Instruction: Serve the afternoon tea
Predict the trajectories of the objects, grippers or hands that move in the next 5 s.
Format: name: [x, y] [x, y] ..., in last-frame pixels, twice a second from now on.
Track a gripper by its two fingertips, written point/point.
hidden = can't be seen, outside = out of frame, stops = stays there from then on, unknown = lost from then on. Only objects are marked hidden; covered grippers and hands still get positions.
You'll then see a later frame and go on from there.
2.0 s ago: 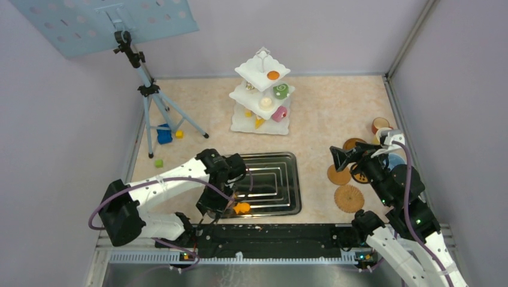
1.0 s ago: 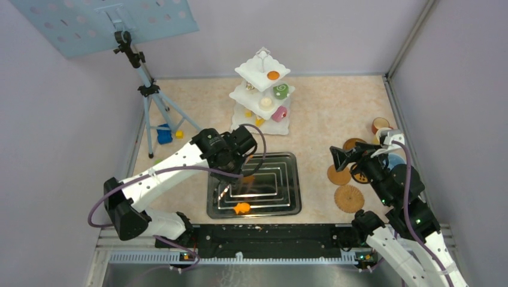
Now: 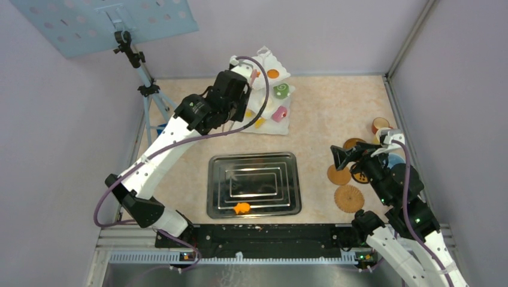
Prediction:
pink-tipped metal tongs: [240, 98] [242, 95] [243, 98] [249, 118] [258, 148] [256, 149] stops
robot's left gripper: [230, 107]/[241, 110] [230, 102]/[240, 105] [229, 102]/[244, 106] [220, 98]/[239, 104] [214, 127]/[233, 134] [239, 147]/[256, 153] [234, 136]/[254, 144] [224, 140]/[245, 150] [218, 146]/[239, 155] stops
robot's right gripper: [332, 145]/[356, 141] [332, 145]/[356, 141] [332, 145]/[356, 141] [332, 145]/[356, 141] [331, 145]/[355, 142] [329, 146]/[352, 142] [310, 148]/[331, 143] [269, 161]/[286, 152] [253, 164]/[260, 154] [252, 164]/[256, 156] [254, 158]/[255, 156]

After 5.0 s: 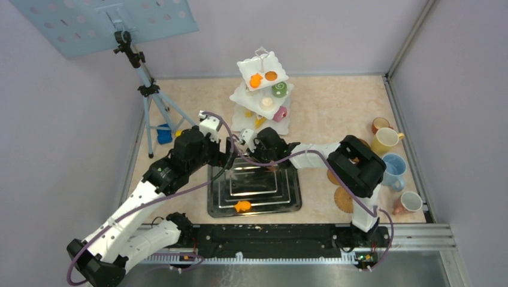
pink-tipped metal tongs: [256, 152] [256, 151] [254, 163] [241, 169] [233, 173] [233, 176] [235, 178] [236, 179] [230, 170] [225, 165] [226, 165]
robot's left gripper: [215, 145]/[237, 153] [211, 142]/[234, 149] [209, 143]/[231, 149] [207, 153]/[229, 157] [203, 159]/[225, 160] [207, 166]/[229, 165] [220, 181]/[240, 188] [228, 176]/[243, 188] [227, 156]/[247, 165] [211, 156]/[231, 162] [214, 162]/[234, 167]
robot's right gripper: [254, 158]/[255, 156] [253, 152]/[253, 152] [260, 173]/[260, 172] [248, 182]/[248, 181] [238, 183]/[237, 181] [247, 192]/[241, 172] [267, 189]/[270, 163] [278, 188]/[287, 162] [275, 192]/[282, 166] stops

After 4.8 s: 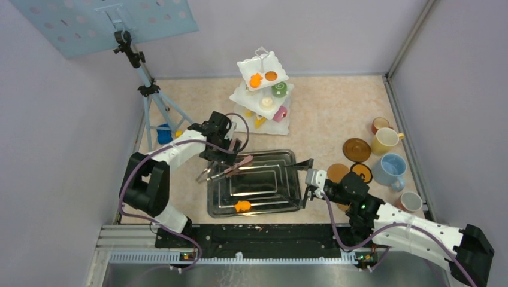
robot's left gripper: [212, 160]/[232, 166] [218, 162]/[237, 168] [218, 165]/[237, 173] [220, 165]/[235, 169] [220, 163]/[240, 164] [212, 166]/[234, 161] [206, 175]/[221, 158] [201, 168]/[212, 150] [205, 170]/[216, 151] [214, 176]/[224, 157] [215, 178]/[224, 161]
robot's right gripper: [275, 192]/[282, 166] [275, 193]/[281, 167] [273, 194]/[279, 168] [273, 193]/[279, 167] [275, 181]/[287, 159] [276, 177]/[290, 156] [279, 169]/[296, 154] stops

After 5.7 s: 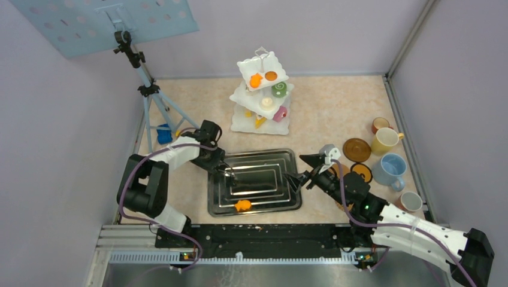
pink-tipped metal tongs: [221, 169] [220, 167] [219, 172] [221, 192] [223, 204] [222, 207] [225, 208] [235, 203] [246, 196] [250, 195] [251, 195]
orange fish-shaped pastry: [243, 206] [243, 206] [243, 206] [243, 206] [243, 206] [243, 206] [246, 204] [255, 197] [264, 191] stops
robot's left gripper: [216, 170]/[222, 160] [206, 170]/[216, 165] [209, 178]/[220, 177] [212, 203]/[222, 203] [211, 210]/[221, 210] [211, 213]/[220, 214] [213, 214]/[223, 217] [230, 203]/[240, 206] [233, 195]/[245, 200] [238, 195]/[250, 200] [240, 197]/[252, 204]
robot's right gripper: [282, 171]/[299, 156] [282, 170]/[299, 155] [277, 172]/[293, 157] [276, 171]/[292, 156] [270, 181]/[283, 164] [272, 175]/[287, 160] [276, 168]/[294, 156] [277, 168]/[295, 156] [281, 166]/[299, 155] stops

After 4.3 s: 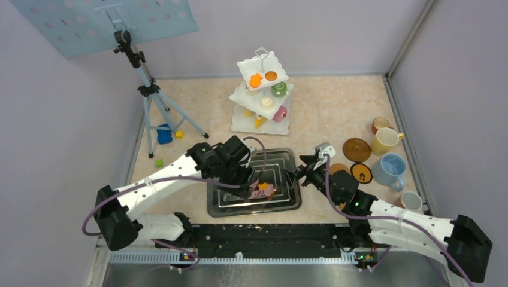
pink-tipped metal tongs: [249, 194] [251, 195] [250, 196] [248, 192] [247, 186] [252, 134] [241, 84] stops
orange fish-shaped pastry: [266, 189] [265, 188] [267, 189] [264, 184] [261, 174] [264, 115] [250, 58] stops
robot's left gripper: [235, 195]/[247, 199] [240, 195]/[252, 201] [239, 199]/[251, 205] [238, 194]/[248, 200] [237, 185]/[246, 190] [236, 139]/[246, 144] [225, 87]/[236, 90] [230, 81]/[241, 84] [228, 87]/[239, 90] stops
robot's right gripper: [281, 167]/[299, 156] [282, 167]/[300, 156] [283, 168]/[301, 157] [286, 166]/[305, 156] [295, 161]/[317, 152] [305, 154]/[329, 146] [329, 142]/[354, 139] [341, 141]/[366, 140] [341, 141]/[365, 140] [340, 142]/[364, 140] [338, 142]/[361, 141]

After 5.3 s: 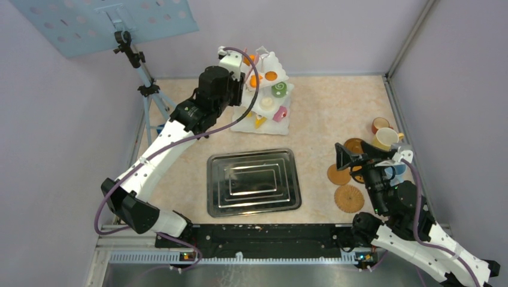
pink-tipped metal tongs: [240, 84] [240, 84] [242, 116] [243, 157] [251, 177] [255, 179] [259, 183] stops
orange fish-shaped pastry: [248, 59] [249, 72] stops
robot's left gripper: [230, 86]/[240, 89] [228, 85]/[240, 89] [214, 88]/[227, 91] [224, 161]/[233, 165] [243, 178]/[250, 183] [244, 184]/[253, 190] [242, 186]/[254, 193] [244, 176]/[260, 187] [260, 129]/[277, 143] [263, 128]/[280, 146] [258, 123]/[277, 140]
robot's right gripper: [338, 142]/[361, 141] [337, 142]/[361, 141] [337, 142]/[361, 141] [326, 144]/[350, 141] [322, 145]/[346, 141] [320, 145]/[344, 142] [316, 144]/[341, 140] [322, 145]/[349, 142] [346, 134]/[371, 143] [337, 129]/[359, 138] [336, 138]/[355, 147]

